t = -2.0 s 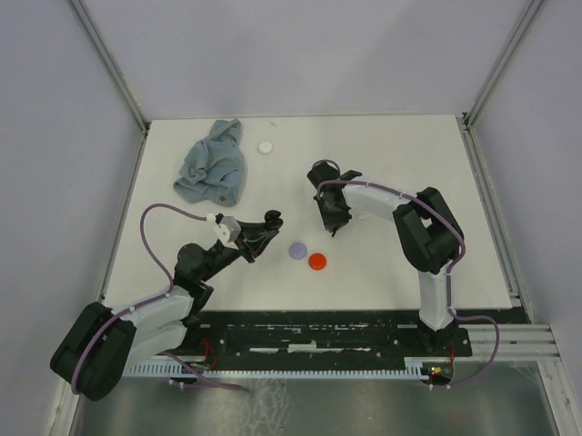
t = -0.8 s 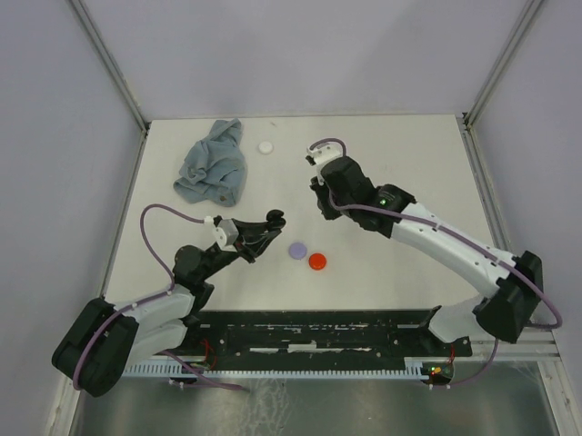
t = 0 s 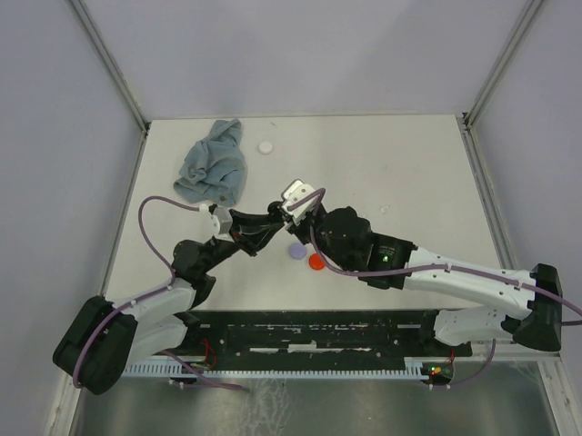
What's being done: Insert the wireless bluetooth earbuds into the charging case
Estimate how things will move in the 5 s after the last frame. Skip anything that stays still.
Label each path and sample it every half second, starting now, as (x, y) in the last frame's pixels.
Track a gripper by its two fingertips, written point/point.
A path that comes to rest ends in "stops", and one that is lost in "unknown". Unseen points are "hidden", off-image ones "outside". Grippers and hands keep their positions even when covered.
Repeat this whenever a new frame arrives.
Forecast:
black charging case: (276, 210) (278, 209) (279, 208) (280, 206) (280, 207) (279, 207) (283, 213) (292, 215) (299, 217) (297, 218) (287, 233)
robot's left gripper: (280, 216)/(283, 221) (282, 215)/(285, 221) (284, 214)/(286, 219) (283, 213)/(286, 218) (282, 213)/(285, 218) (282, 213)/(285, 219) (285, 218)/(288, 224) (296, 220)/(298, 227) (300, 222)/(302, 228) (298, 218)/(300, 223) (288, 242)/(291, 242)
robot's right gripper: (283, 206)/(286, 203) (280, 206)/(283, 203) (280, 210)/(283, 207) (278, 217)/(289, 204) (282, 214)/(303, 196) (286, 209)/(309, 192) (305, 207)/(327, 188) (304, 231)/(314, 204) (297, 240)/(301, 215) (302, 237)/(308, 211) (325, 229)/(344, 211)

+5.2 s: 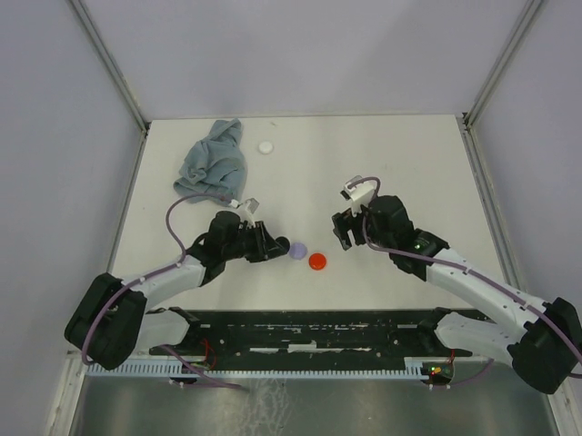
black charging case: (282, 245) (289, 259) stops
robot's left gripper: (282, 252)/(286, 251) (288, 265)/(293, 264) (272, 258)/(290, 254) (248, 191)/(273, 187) (250, 159)/(274, 159) (253, 148)/(274, 148) (259, 149)/(272, 149) (265, 168)/(277, 168) (283, 184)/(294, 185) (295, 206)/(305, 209) (300, 220)/(309, 225)
robot's right gripper: (334, 230)/(356, 214) (344, 223)/(368, 210) (347, 221)/(373, 209) (350, 221)/(377, 209) (349, 222)/(377, 211) (349, 223)/(377, 211) (348, 224)/(376, 212) (342, 230)/(368, 217) (329, 234)/(351, 216) (320, 238)/(328, 211) (313, 236)/(314, 213)

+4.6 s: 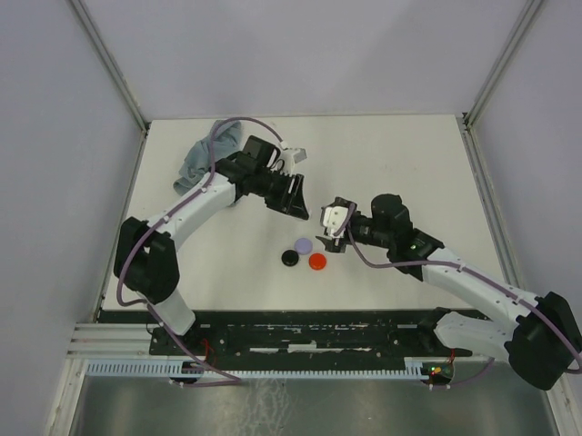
robot's left gripper: (297, 214)/(307, 218) (301, 222)/(311, 226) (303, 223)/(312, 228) (294, 210)/(307, 220) (288, 208)/(300, 222) (300, 208)/(306, 224) (305, 217)/(307, 230) (307, 219)/(308, 231) (307, 222)/(308, 228) stops
robot's right gripper: (316, 236)/(321, 209) (313, 237)/(314, 215) (312, 229)/(312, 222) (312, 227)/(312, 222) (314, 216)/(315, 211) (314, 218)/(315, 214) (313, 225)/(313, 220) (312, 226)/(313, 221) (312, 227)/(312, 222) (313, 227)/(315, 207) (310, 224)/(312, 205)

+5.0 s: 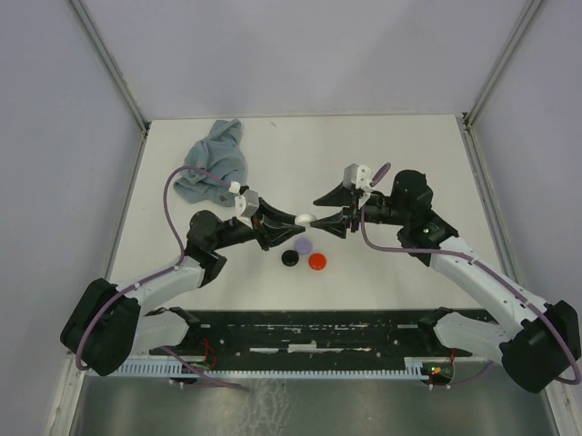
white charging case: (306, 220) (305, 222) (304, 222) (302, 223) (302, 223) (301, 223) (300, 225) (298, 226) (292, 225) stops
robot's left gripper: (304, 221)/(305, 227) (304, 223)/(305, 229) (304, 223)/(306, 230) (305, 224)/(307, 232) (306, 223)/(307, 233) (306, 225)/(307, 231) (304, 227)/(306, 233) (303, 227)/(305, 234) (292, 228)/(296, 233) stops
robot's right gripper: (311, 224)/(313, 204) (305, 226)/(306, 214) (305, 226)/(306, 219) (303, 226)/(303, 219) (302, 226)/(302, 219) (301, 226)/(303, 215) (303, 223)/(307, 207) (309, 212)/(319, 194) (334, 209)/(354, 199) (347, 216)/(366, 209) (348, 219)/(366, 214)

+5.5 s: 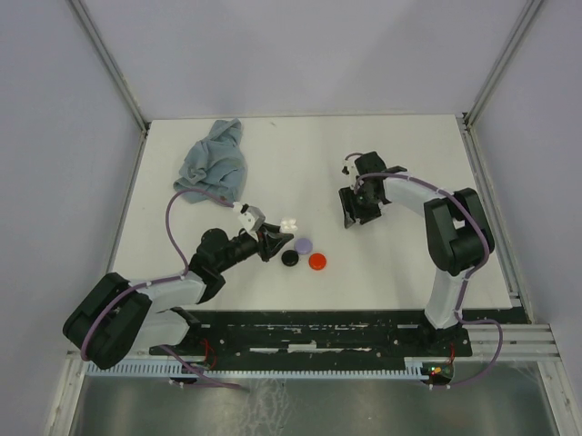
robot's right gripper: (346, 226)/(360, 223) (348, 215)/(359, 210) (352, 222)/(359, 218) (350, 220)/(356, 216) (351, 221)/(354, 220) (331, 204)/(335, 202) (308, 206)/(310, 204) (286, 213)/(288, 211) (281, 217)/(283, 215) (280, 219)/(282, 216) (280, 222)/(285, 216)

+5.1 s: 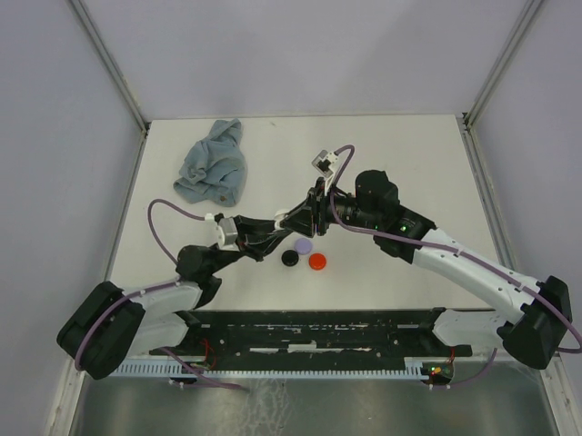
robot's right gripper: (281, 223)/(285, 216) (278, 220)/(282, 215) (287, 208)/(297, 198) (344, 194)/(362, 187) (369, 201)/(385, 200) (371, 202)/(387, 202) (372, 214)/(385, 214) (378, 217)/(390, 216) (378, 213)/(387, 212) (380, 215)/(385, 214) (370, 211)/(374, 210)

